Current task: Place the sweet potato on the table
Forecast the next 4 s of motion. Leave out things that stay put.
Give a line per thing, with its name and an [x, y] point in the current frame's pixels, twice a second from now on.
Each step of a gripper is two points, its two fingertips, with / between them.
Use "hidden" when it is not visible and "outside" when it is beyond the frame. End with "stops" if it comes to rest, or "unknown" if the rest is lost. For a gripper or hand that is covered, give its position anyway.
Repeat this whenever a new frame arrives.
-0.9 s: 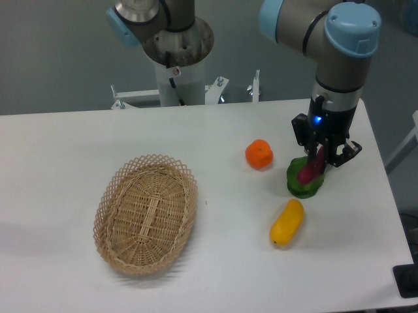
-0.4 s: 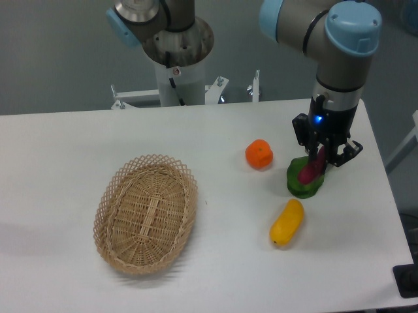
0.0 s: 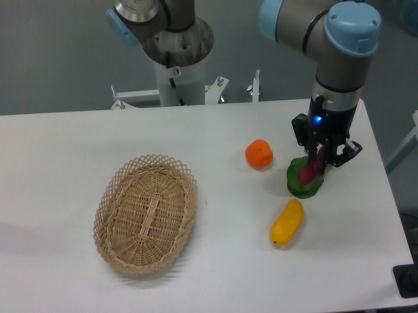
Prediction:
purple sweet potato: [312, 166] [301, 177] [276, 208] [259, 220] [254, 231] [250, 237] [251, 241] stops
gripper: [322, 169]/[313, 164] [311, 179]/[302, 175] [284, 210]/[275, 206] [266, 219]/[258, 216] [263, 231]/[253, 228] [259, 238]/[249, 235] [283, 242]/[248, 231] [304, 242]/[262, 237] [351, 199]/[308, 188]

